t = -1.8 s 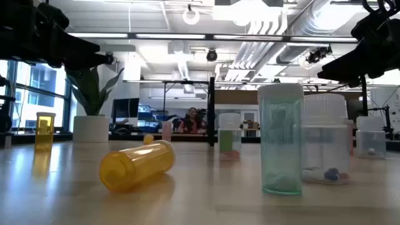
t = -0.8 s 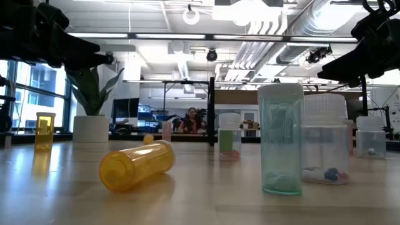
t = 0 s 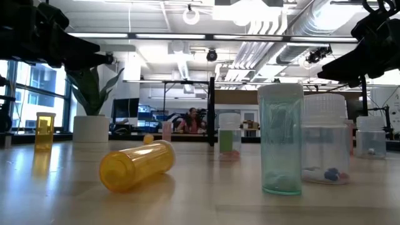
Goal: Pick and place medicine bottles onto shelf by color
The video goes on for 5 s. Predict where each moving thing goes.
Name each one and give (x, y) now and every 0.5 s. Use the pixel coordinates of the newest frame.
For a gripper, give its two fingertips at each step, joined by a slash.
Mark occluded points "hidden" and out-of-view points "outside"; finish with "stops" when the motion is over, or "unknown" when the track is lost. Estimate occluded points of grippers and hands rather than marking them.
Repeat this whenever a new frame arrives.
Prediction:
robot's left gripper: (108, 60)/(100, 51) (108, 60)/(100, 51) (108, 60)/(100, 51) (108, 60)/(100, 51) (108, 60)/(100, 51) (108, 55)/(100, 46) (108, 55)/(101, 44) (106, 13)/outside (107, 38)/(103, 27) (102, 55)/(96, 45) (84, 69)/(80, 58)

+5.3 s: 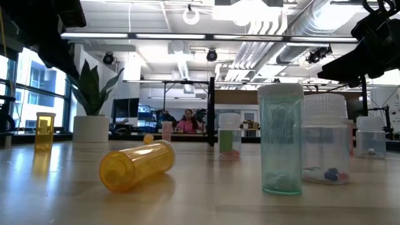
amber pill bottle with white cap: (44, 132) (44, 132) (44, 132) (44, 132) (44, 132) (44, 132) (48, 130) (61, 119) (107, 85) (143, 53) (163, 36)
robot's left gripper: (76, 78)/(70, 68) (48, 96)/(40, 89) (35, 109)/(30, 106) (27, 131)/(28, 135) (38, 142)/(45, 150) (48, 143)/(55, 149) (53, 143)/(56, 146) (68, 132)/(71, 135) (113, 98)/(115, 99) (148, 75)/(147, 73) (179, 48)/(179, 44)

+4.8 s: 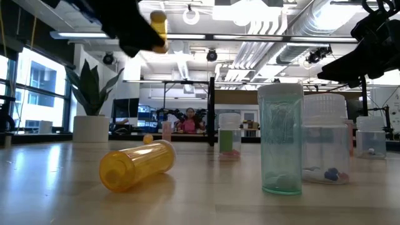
amber pill bottle with white cap: (159, 32) (169, 42) (174, 49) (173, 52) (172, 55) (175, 49) (175, 52) (174, 57) (184, 62) (195, 68) (200, 65)
robot's left gripper: (169, 50)/(168, 46) (181, 57)/(182, 53) (179, 63)/(180, 59) (179, 65)/(180, 62) (175, 69)/(177, 66) (181, 61)/(182, 58) (178, 65)/(179, 63) (178, 66)/(178, 65) (188, 77)/(189, 76) (199, 84)/(200, 84) (205, 76)/(206, 76)
robot's right gripper: (321, 72)/(317, 78) (320, 69)/(316, 75) (315, 22)/(316, 29) outside/(310, 4) (287, 22)/(286, 26) (258, 23)/(260, 27) (225, 35)/(227, 39) (196, 49)/(199, 51) (191, 35)/(195, 36) (189, 41)/(193, 43) (193, 50)/(196, 51)

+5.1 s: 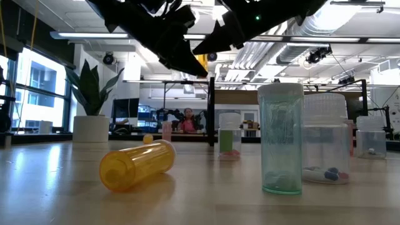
amber pill bottle with white cap: (201, 64) (201, 65) (201, 66) (202, 69) (233, 44) (273, 1) (295, 39) (304, 71) (307, 78) (310, 84) (311, 87)
robot's right gripper: (194, 53)/(198, 53) (196, 54)/(198, 55) (196, 55)/(198, 55) (199, 58)/(201, 58) (229, 34)/(231, 34) (270, 2)/(273, 3) (292, 32)/(296, 33) (299, 66)/(305, 66) (303, 78)/(309, 78) (306, 83)/(311, 82) (306, 84)/(312, 83)

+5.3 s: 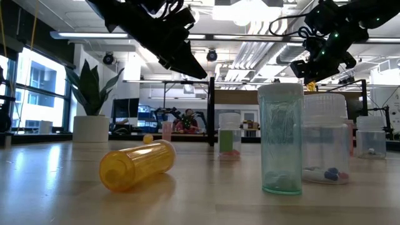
robot's left gripper: (202, 77)/(205, 77) (202, 77)/(205, 77) (202, 78)/(205, 77) (201, 80)/(203, 80) (205, 78)/(205, 75) (210, 93)/(209, 92) (216, 105)/(214, 104) (223, 109)/(222, 108) (223, 107)/(224, 106) (228, 113)/(231, 113) (228, 122)/(230, 123)
robot's right gripper: (305, 84)/(313, 82) (302, 81)/(311, 80) (299, 71)/(308, 70) (299, 60)/(307, 59) (312, 62)/(318, 64) (293, 44)/(296, 50) (285, 32)/(288, 38) (283, 25)/(285, 31) stops

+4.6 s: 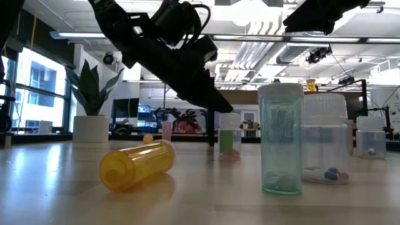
small clear pill bottle: hidden hidden hidden hidden (250, 84) (243, 85) (234, 86) (225, 88) stops
robot's left gripper: (230, 112)/(231, 111) (229, 124)/(230, 125) (229, 123)/(231, 124) (230, 123)/(231, 123) (249, 80)/(251, 80) (238, 51)/(241, 51) (225, 72)/(227, 72) (222, 81)/(225, 81) (222, 81)/(225, 81) (221, 82)/(226, 82) (216, 65)/(222, 65)

